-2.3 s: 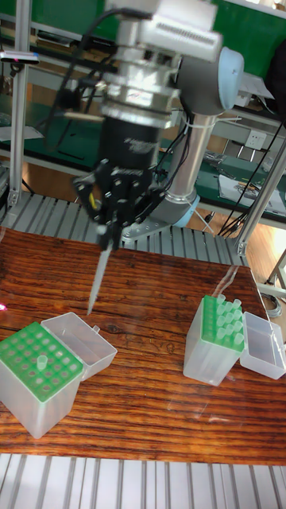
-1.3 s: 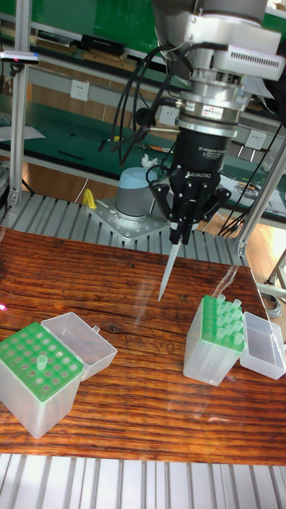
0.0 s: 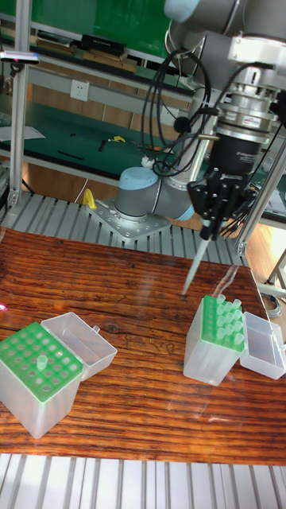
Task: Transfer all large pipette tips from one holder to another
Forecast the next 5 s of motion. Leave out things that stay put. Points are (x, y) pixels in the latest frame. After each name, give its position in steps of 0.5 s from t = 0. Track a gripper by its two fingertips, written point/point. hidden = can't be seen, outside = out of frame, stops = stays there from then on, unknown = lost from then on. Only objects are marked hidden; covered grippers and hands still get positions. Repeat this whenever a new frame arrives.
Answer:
large translucent pipette tip: (196, 264) (212, 269) (221, 274) (220, 277) (220, 278) (219, 280) (220, 283) (214, 300) (206, 323) stops
black two-finger gripper: (204, 238)/(214, 239) (219, 244)/(229, 245) (228, 248)/(237, 250) (227, 251)/(235, 253) (226, 253)/(235, 254) (226, 254)/(235, 255) (226, 255)/(238, 256) (223, 256)/(233, 257) (219, 256)/(226, 258) (174, 266)/(181, 267) (138, 274)/(145, 274)

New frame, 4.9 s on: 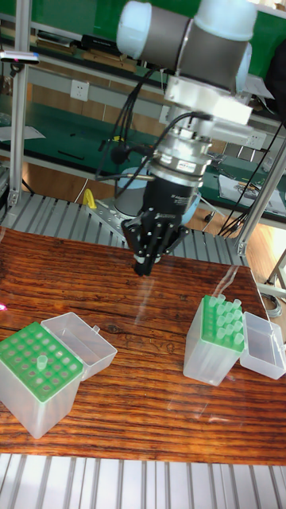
black two-finger gripper: (139, 274)/(146, 274) (135, 273)/(140, 273) (114, 288)/(122, 289) (90, 308)/(102, 308) (76, 322)/(90, 321) (102, 310)/(114, 310) (113, 303)/(124, 303) (102, 302)/(113, 302) (94, 304)/(105, 303) (88, 305)/(99, 304) (82, 307)/(93, 306)

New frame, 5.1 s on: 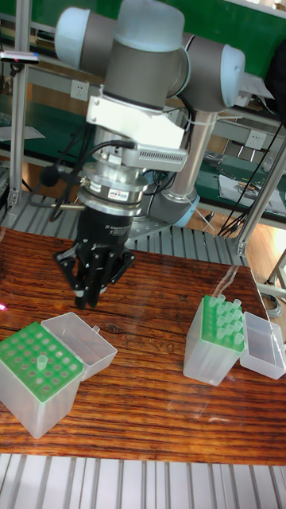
black two-finger gripper: (80, 307)/(92, 306) (66, 320)/(78, 318) (55, 330)/(68, 327) (57, 328)/(71, 326) (57, 330)/(71, 327) (50, 341)/(65, 337) (43, 354)/(61, 348) (38, 365)/(57, 357) (35, 368)/(54, 360) (33, 365)/(52, 357) (34, 366)/(51, 358)

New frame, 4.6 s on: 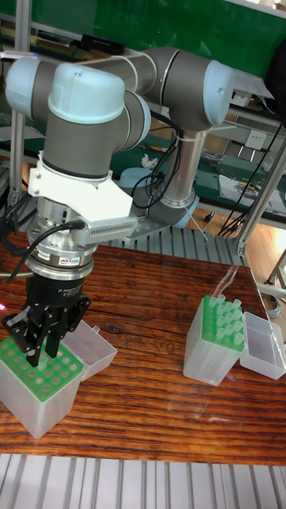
large translucent pipette tip: (40, 384) (40, 384) (39, 384) (39, 385) (37, 374) (36, 363) (41, 350) (48, 336) (54, 327) (54, 334) (54, 341)
clear lidded tip holder with green rack: (50, 372) (49, 372) (48, 372) (47, 372) (47, 372) (47, 371) (49, 365) (50, 357) (51, 353) (49, 360) (47, 367)
black two-finger gripper: (33, 365)/(51, 356) (34, 366)/(51, 358) (36, 368)/(49, 362) (37, 369)/(48, 365) (38, 355)/(49, 351) (39, 341)/(50, 337) (44, 326)/(54, 323) (50, 312)/(60, 309) (54, 301)/(65, 299) (56, 308)/(67, 305) (58, 314)/(69, 312)

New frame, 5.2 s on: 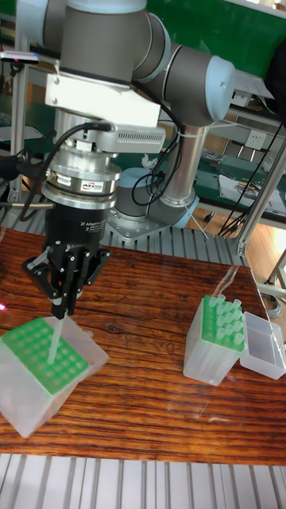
large translucent pipette tip: (55, 344) (55, 346) (55, 350) (55, 343) (56, 335) (58, 314) (60, 293) (72, 284) (86, 279) (103, 276) (132, 283)
clear lidded tip holder with green rack: (46, 369) (44, 389) (42, 412) (45, 388) (48, 363) (55, 363) (63, 363) (63, 361) (62, 358) (60, 356) (60, 356)
black two-finger gripper: (59, 317)/(69, 314) (58, 320)/(69, 317) (57, 323)/(68, 319) (58, 315)/(69, 312) (59, 308)/(70, 306) (60, 287)/(71, 285) (62, 267)/(73, 265) (73, 258)/(84, 256) (87, 251)/(97, 250) (104, 248)/(114, 247) (134, 255)/(144, 254)

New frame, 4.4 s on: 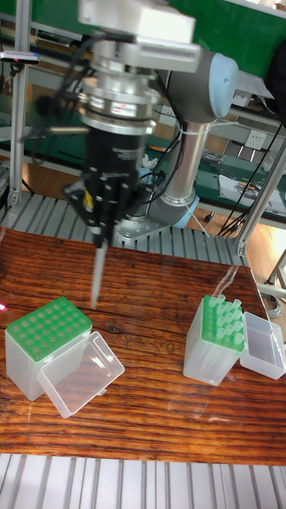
large translucent pipette tip: (98, 274) (126, 282) (154, 289) (177, 295) (185, 292) (194, 286) (205, 276) (212, 279) (221, 281) (225, 284) (223, 288)
black two-finger gripper: (98, 246)/(108, 245) (128, 254)/(138, 253) (158, 261)/(168, 260) (182, 267)/(193, 267) (192, 263)/(202, 263) (202, 257)/(212, 258) (212, 248)/(222, 249) (219, 250)/(229, 251) (228, 252)/(238, 253) (231, 255)/(241, 256) (230, 259)/(240, 260)

